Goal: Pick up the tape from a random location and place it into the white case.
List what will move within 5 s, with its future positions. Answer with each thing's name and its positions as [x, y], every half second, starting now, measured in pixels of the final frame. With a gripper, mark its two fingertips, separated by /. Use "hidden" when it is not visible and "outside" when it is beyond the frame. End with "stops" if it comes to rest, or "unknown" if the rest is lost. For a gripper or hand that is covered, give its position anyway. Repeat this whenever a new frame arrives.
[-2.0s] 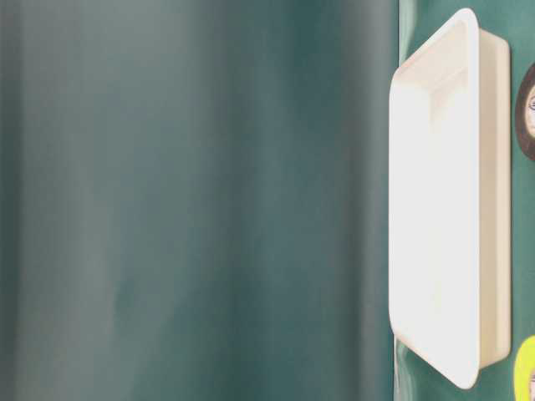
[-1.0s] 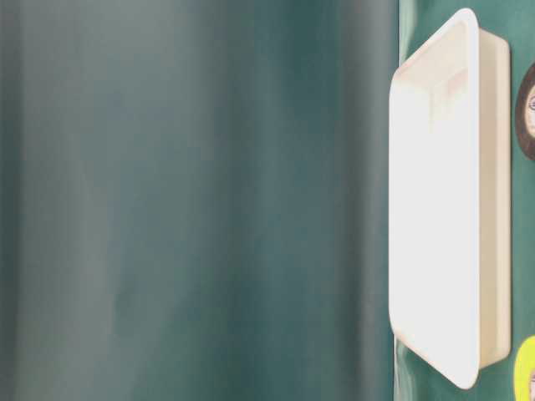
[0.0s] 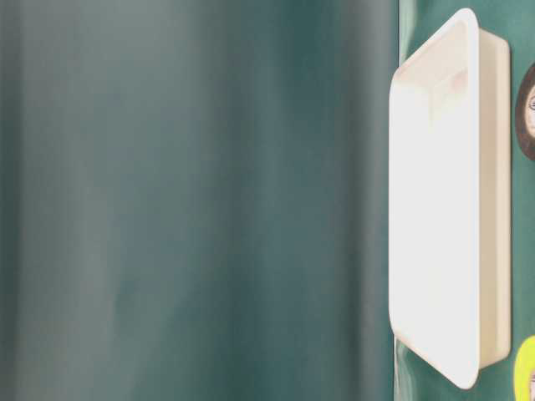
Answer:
left gripper: outside outside outside outside [74, 280]/[54, 276] [41, 133]/[19, 127] [124, 116]/[98, 100] [230, 129]/[201, 104] [331, 145]/[299, 109] [355, 149]/[319, 114] [378, 144]/[338, 112]

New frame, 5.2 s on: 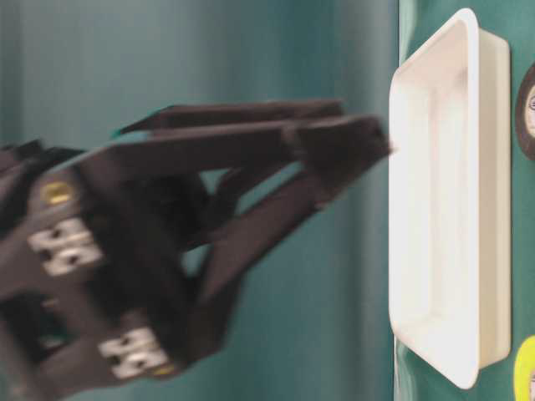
blue tape roll: hidden hidden hidden hidden hidden hidden hidden hidden hidden [88, 208] [56, 214]
left gripper: [387, 142]/[344, 111] [494, 163]/[482, 121] [533, 169]/[533, 128] [533, 167]/[533, 129] [533, 162]/[533, 137] [533, 163]/[533, 147] [533, 169]/[533, 155] [432, 179]/[427, 168] [263, 192]/[250, 184] [96, 205]/[75, 199] [72, 209]/[51, 204]

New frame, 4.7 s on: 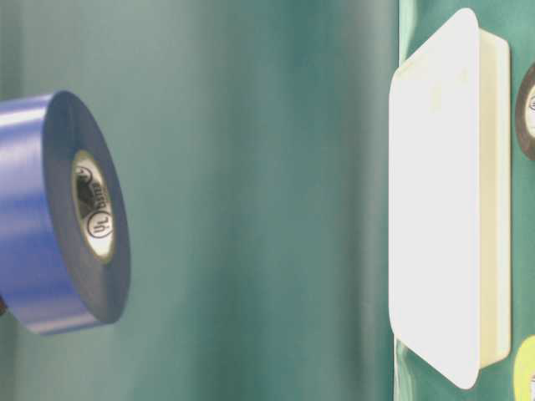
blue tape roll: [55, 213] [57, 214] [68, 210] [91, 197] [118, 188] [155, 206] [166, 215] [170, 217] [186, 217] [260, 213] [376, 208]
left gripper: [71, 209]/[50, 203] [73, 210]/[52, 204] [82, 206]/[62, 201] [101, 197]/[84, 192] [123, 191]/[110, 187] [157, 209]/[150, 208] [168, 219]/[164, 220] [173, 221]/[169, 224] [189, 220]/[185, 224] [263, 215]/[258, 219] [378, 210]/[373, 214]

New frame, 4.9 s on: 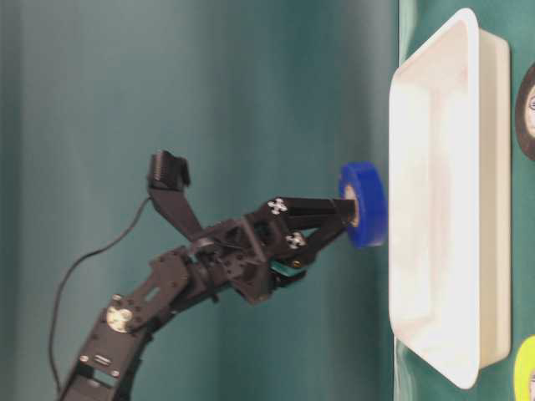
blue tape roll: [363, 205] [420, 219] [429, 221] [431, 221] [455, 219] stops
left gripper: [364, 207]/[359, 211] [422, 221]/[416, 225] [431, 222]/[425, 226] [427, 222]/[423, 228] [433, 217]/[410, 240] [351, 223]/[336, 245] [266, 230]/[260, 250] [182, 236]/[184, 255] [179, 234]/[182, 251] [177, 229]/[177, 236] [174, 242]/[168, 236]

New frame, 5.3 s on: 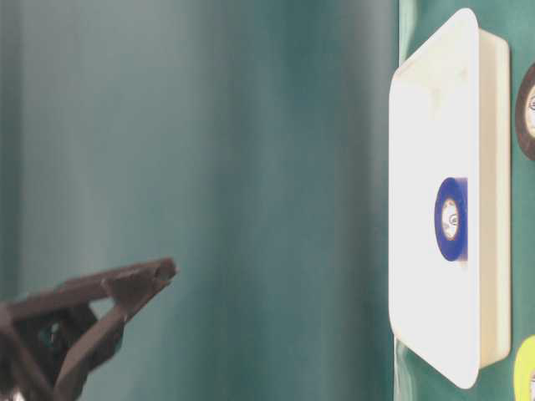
left gripper: [176, 269]/[171, 263] [130, 341]/[122, 333] outside outside outside outside outside outside outside outside outside
right gripper: outside outside outside outside outside outside outside outside [234, 61]/[251, 40] [240, 129]/[260, 100] [252, 153]/[274, 130]

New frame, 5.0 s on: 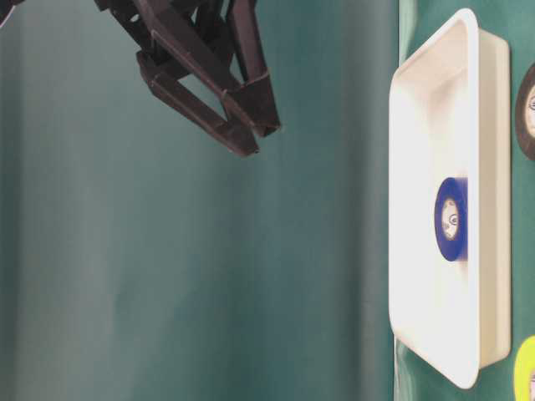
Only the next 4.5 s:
right gripper: [252, 153]/[274, 130] [298, 149]/[321, 125] [350, 132]/[381, 105] [357, 121]/[389, 91] [356, 124]/[388, 94] [384, 122]/[418, 93] [473, 113]/[511, 84] [530, 114]/[533, 86] [533, 115]/[533, 89] [533, 114]/[533, 94]

